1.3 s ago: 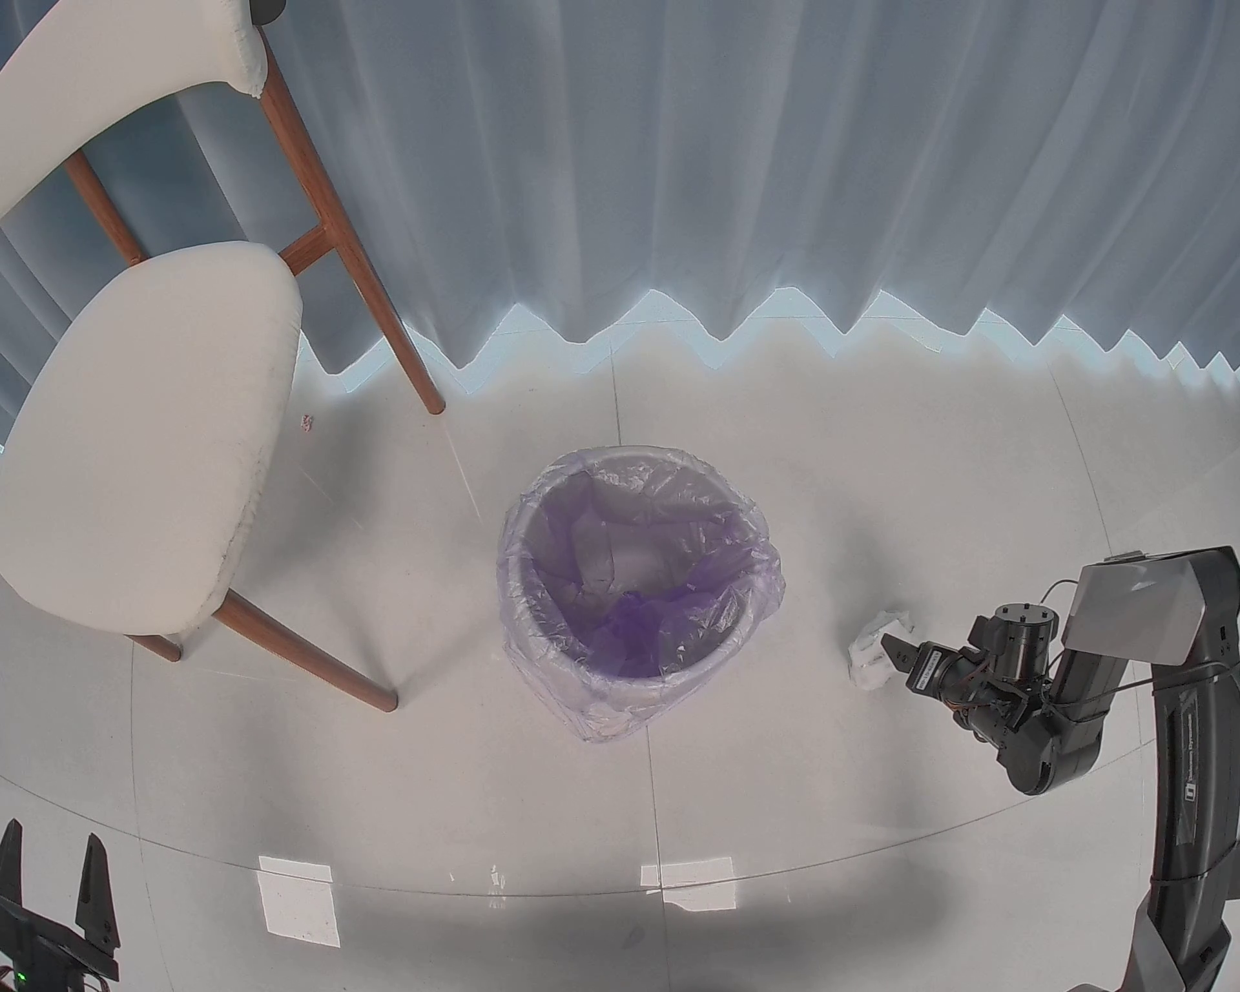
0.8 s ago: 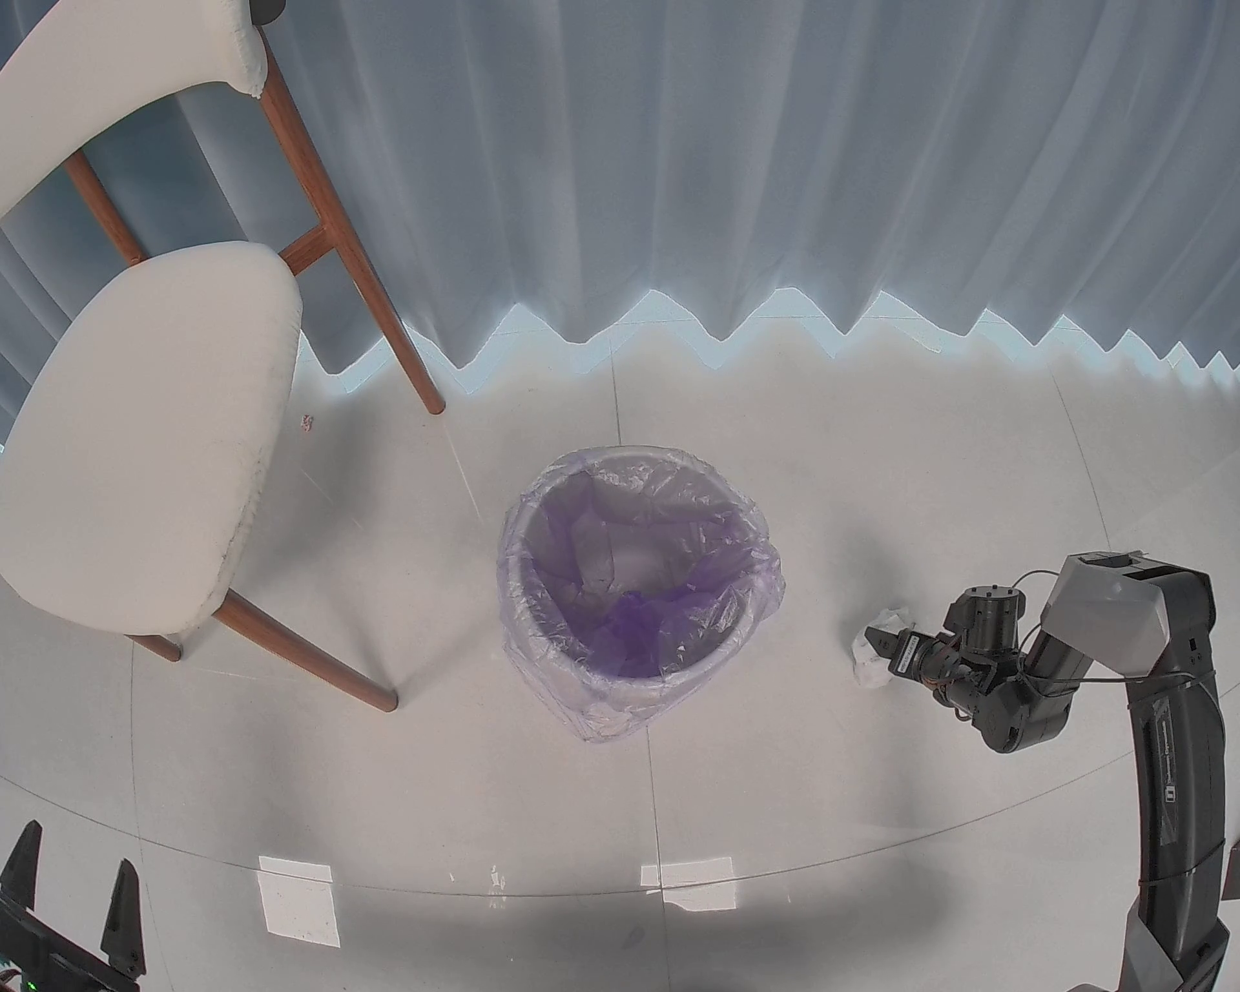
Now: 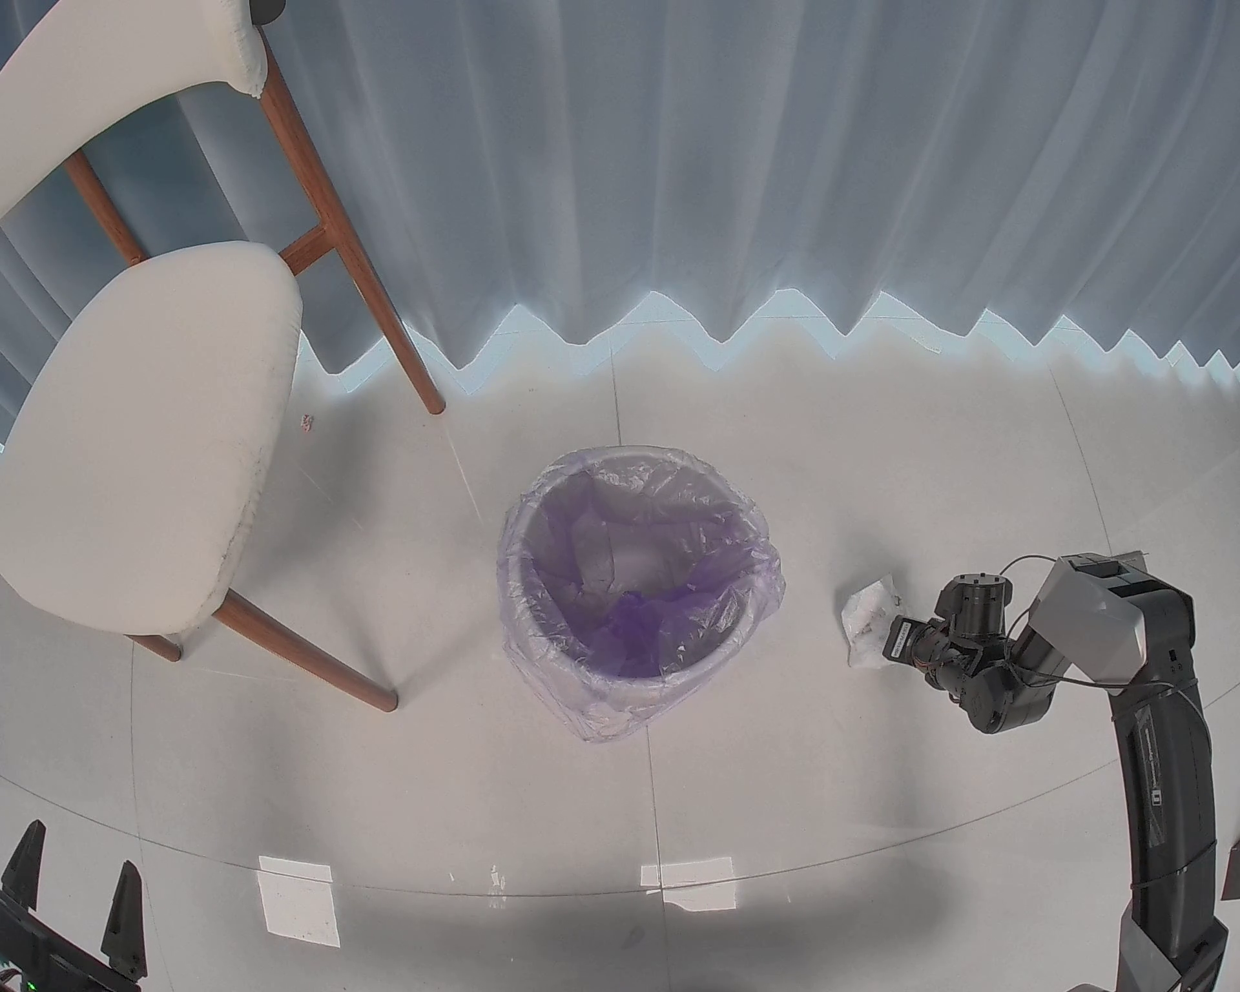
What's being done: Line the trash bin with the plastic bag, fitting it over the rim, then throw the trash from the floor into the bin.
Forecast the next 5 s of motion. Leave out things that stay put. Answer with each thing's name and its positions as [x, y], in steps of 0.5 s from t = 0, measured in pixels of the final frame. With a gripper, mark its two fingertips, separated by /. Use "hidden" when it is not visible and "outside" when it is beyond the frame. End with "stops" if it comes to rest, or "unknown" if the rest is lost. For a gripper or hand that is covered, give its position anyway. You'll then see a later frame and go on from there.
crumpled white tissue: [872, 624] [833, 566] [794, 508] [699, 489] [657, 528] [647, 530] [677, 476] [676, 503] [641, 596] [634, 614] [634, 614]
robot's right gripper: [896, 629]/[901, 631] [939, 622]/[944, 623] [882, 502]/[887, 502] [736, 483]/[742, 481] [677, 528]/[683, 526] [651, 554]/[716, 535] [725, 461]/[807, 455] [681, 497]/[765, 487] [725, 506]/[806, 501] [1027, 427]/[1091, 444] [1177, 569]/[1229, 571]

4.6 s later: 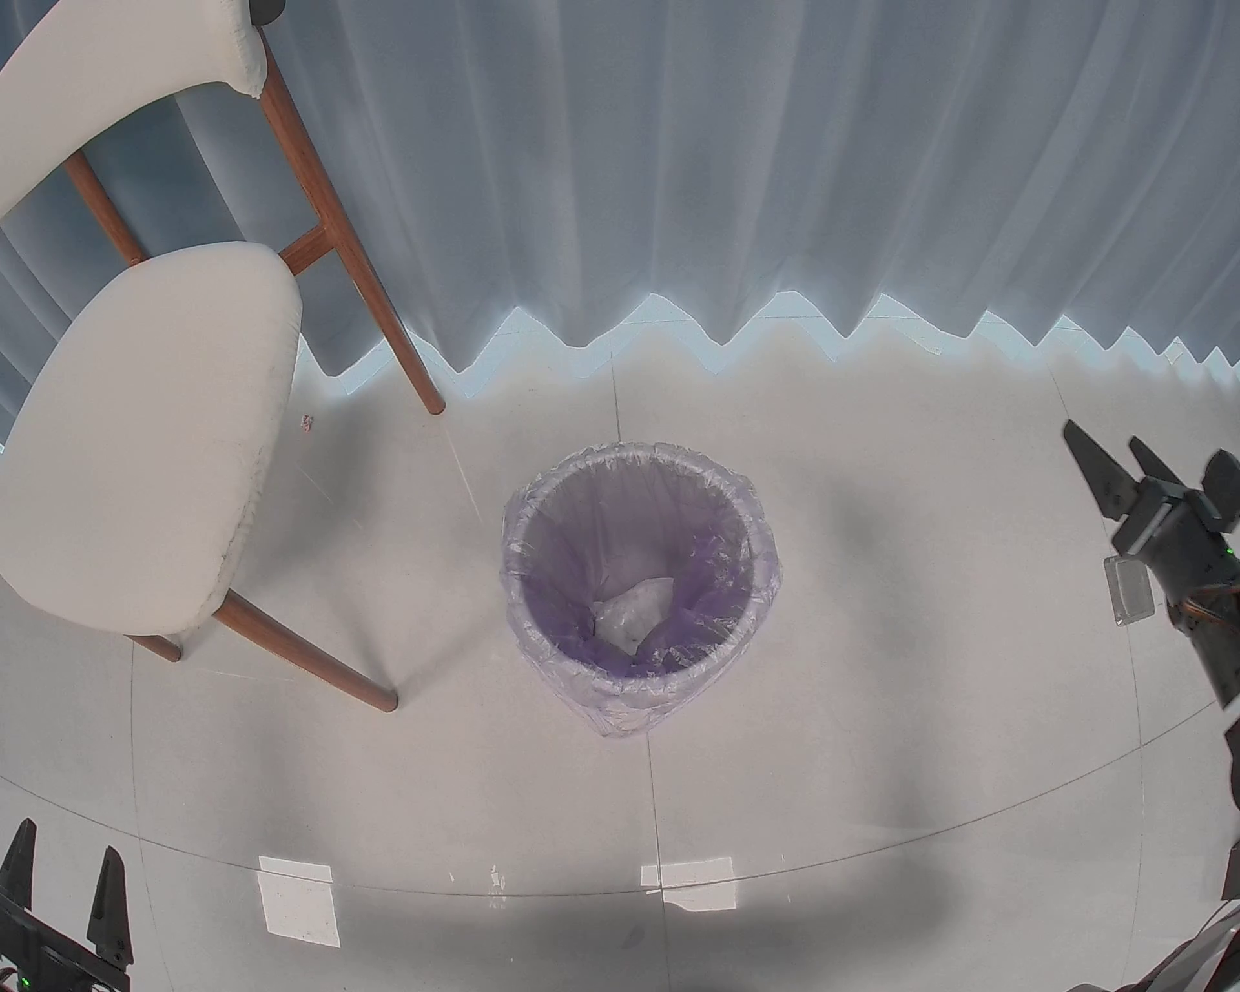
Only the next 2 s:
robot's right gripper: [1074, 432]/[1135, 450] [1189, 621]/outside [1170, 821]/[1230, 791] [1175, 823]/[1239, 785] [1164, 835]/[1231, 787]

